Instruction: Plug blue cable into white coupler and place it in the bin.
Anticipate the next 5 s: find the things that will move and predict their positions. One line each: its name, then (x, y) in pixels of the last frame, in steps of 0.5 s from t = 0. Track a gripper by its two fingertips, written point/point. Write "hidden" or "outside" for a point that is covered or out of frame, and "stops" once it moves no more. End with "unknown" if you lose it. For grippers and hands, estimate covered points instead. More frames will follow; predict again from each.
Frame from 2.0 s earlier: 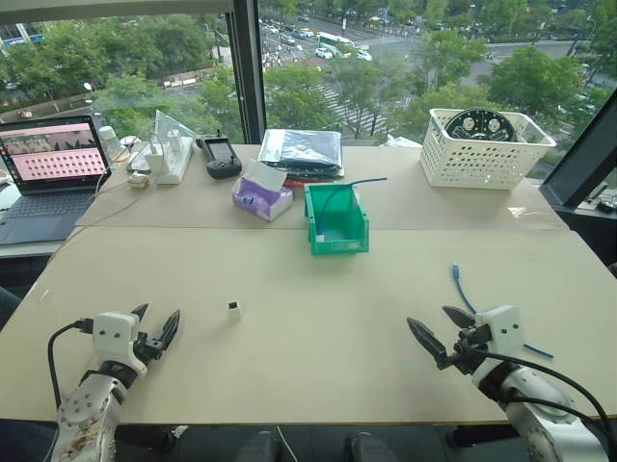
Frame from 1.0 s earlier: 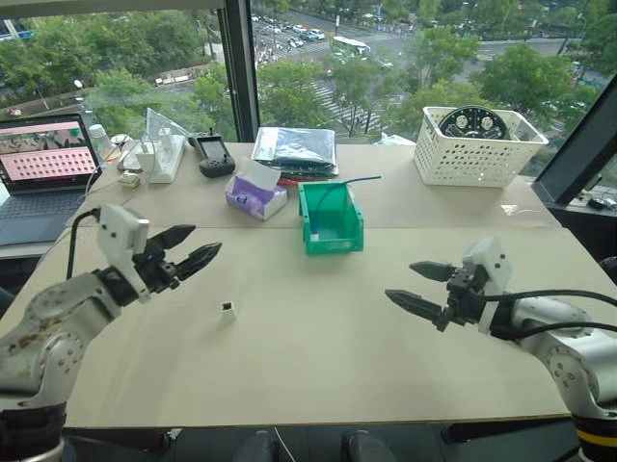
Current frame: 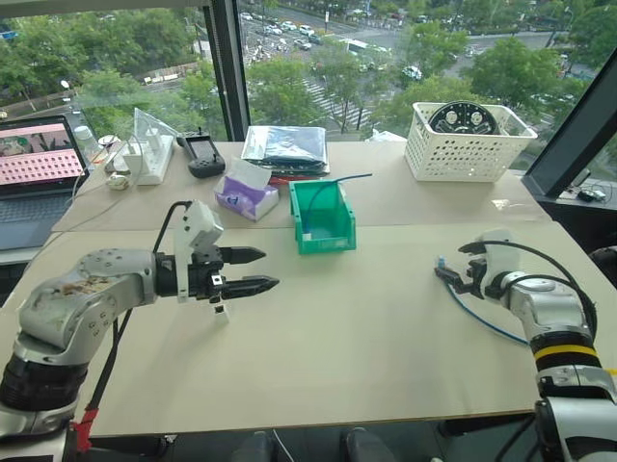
blue cable: (476, 317) (474, 305) (388, 294) (386, 299) (386, 299) (389, 300) (394, 286) (406, 271) (410, 272) (415, 275) (426, 245)
left gripper: (267, 254)/(280, 280) (261, 254)/(276, 280) (258, 267)/(270, 296) (308, 275)/(313, 308) (334, 306)/(335, 337) (336, 300)/(339, 323) (355, 294)/(358, 299) (372, 286)/(375, 291) (378, 287)/(380, 293) (379, 289)/(383, 295) (364, 281)/(377, 301)
right gripper: (435, 269)/(458, 249) (435, 266)/(443, 259) (343, 313)/(345, 308) (346, 322)/(342, 289) (388, 324)/(401, 290) (400, 351)/(416, 317) (376, 342)/(395, 322) (381, 292)/(383, 284) (383, 284)/(375, 267) (381, 285)/(379, 278) (391, 262)/(393, 256)

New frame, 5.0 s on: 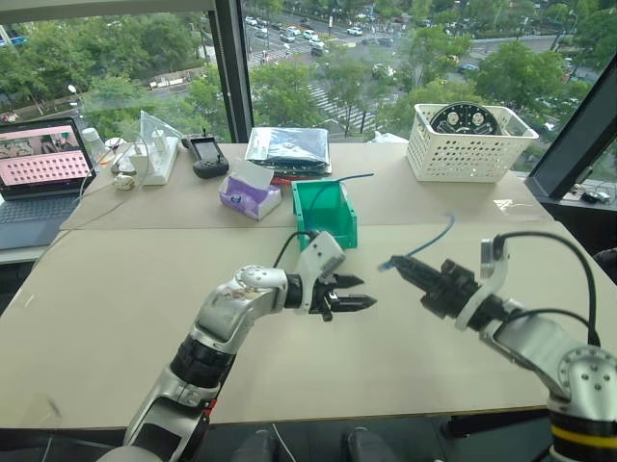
blue cable: (426, 245) (387, 204) (378, 207) (376, 209) (381, 212) (392, 230) (384, 250) (377, 258) (371, 263) (375, 269) (371, 262)
white coupler: hidden (226, 311) (226, 311) (226, 311) (242, 312) (304, 301) (326, 299) (332, 299) (335, 302) (336, 304) (340, 305)
left gripper: (364, 281)/(377, 301) (205, 167)/(252, 181) (195, 234)/(236, 239) (209, 290)/(246, 290) (245, 308)/(256, 313) (307, 302)/(314, 311) (329, 301)/(335, 312) (335, 301)/(341, 312) (337, 304)/(344, 315) (339, 307)/(345, 318) (343, 308)/(349, 318)
right gripper: (391, 262)/(393, 256) (359, 226)/(361, 220) (349, 232)/(351, 226) (346, 235)/(349, 230) (350, 238)/(353, 232) (359, 256)/(362, 250) (350, 275)/(353, 270) (343, 284)/(347, 278) (340, 288)/(343, 282) (345, 294)/(348, 288) (346, 297)/(348, 289)

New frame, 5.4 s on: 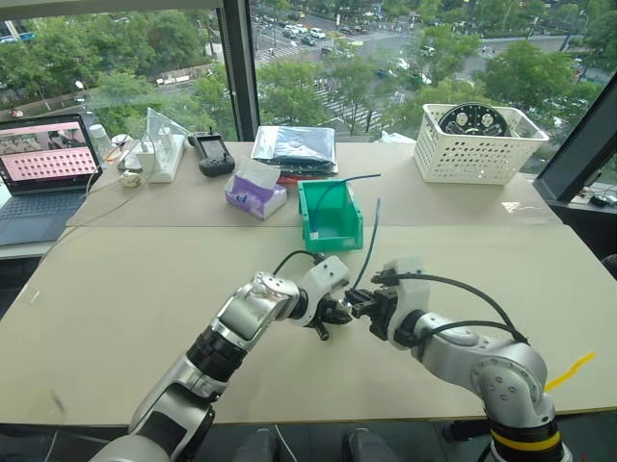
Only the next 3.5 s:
blue cable: (367, 256) (365, 261) (380, 257) (398, 251) (416, 244) (368, 204) (331, 197) (337, 199)
white coupler: (343, 306) (345, 309) (356, 302) (371, 291) (385, 281) (344, 242) (324, 231) (334, 232)
left gripper: (346, 308)/(352, 319) (348, 311)/(354, 322) (338, 310)/(348, 325) (326, 308)/(341, 329) (314, 305)/(335, 332) (261, 276)/(285, 298) (235, 246)/(263, 262) (241, 236)/(268, 253)
right gripper: (347, 299)/(348, 291) (347, 303)/(349, 295) (361, 294)/(363, 286) (377, 281)/(381, 274) (394, 269)/(398, 263) (355, 224)/(360, 218) (345, 219)/(358, 207) (372, 237)/(398, 214)

